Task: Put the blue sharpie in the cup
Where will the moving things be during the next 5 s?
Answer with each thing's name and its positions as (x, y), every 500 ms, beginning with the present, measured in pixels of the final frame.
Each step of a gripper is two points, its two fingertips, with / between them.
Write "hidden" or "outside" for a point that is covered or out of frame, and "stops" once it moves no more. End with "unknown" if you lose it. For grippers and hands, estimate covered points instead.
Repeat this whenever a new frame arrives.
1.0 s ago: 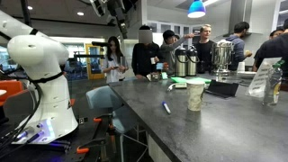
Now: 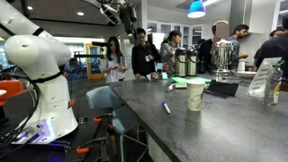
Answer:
blue sharpie marker: (166, 108) (166, 108) (166, 108) (166, 108) (166, 108) (166, 108) (166, 108) (167, 108) (169, 106) (171, 91) (170, 74)
gripper: (134, 44)/(137, 46) (152, 68)/(158, 66) (155, 81)/(166, 77) (148, 92)/(163, 89) (147, 103)/(163, 100) (153, 106)/(168, 104) (158, 110)/(173, 107) (164, 111)/(171, 110) (169, 110)/(172, 110) (175, 94)/(178, 94) (173, 70)/(176, 70)

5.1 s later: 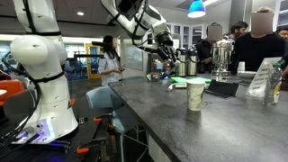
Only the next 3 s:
blue sharpie marker: (170, 71) (185, 64) (196, 66) (200, 69) hidden hidden hidden
gripper: (174, 67)/(176, 68) (190, 60)/(192, 61) (200, 61)/(201, 62) (205, 65)/(206, 66) (205, 69)/(207, 69) (203, 66)/(207, 69) (195, 61)/(199, 64)

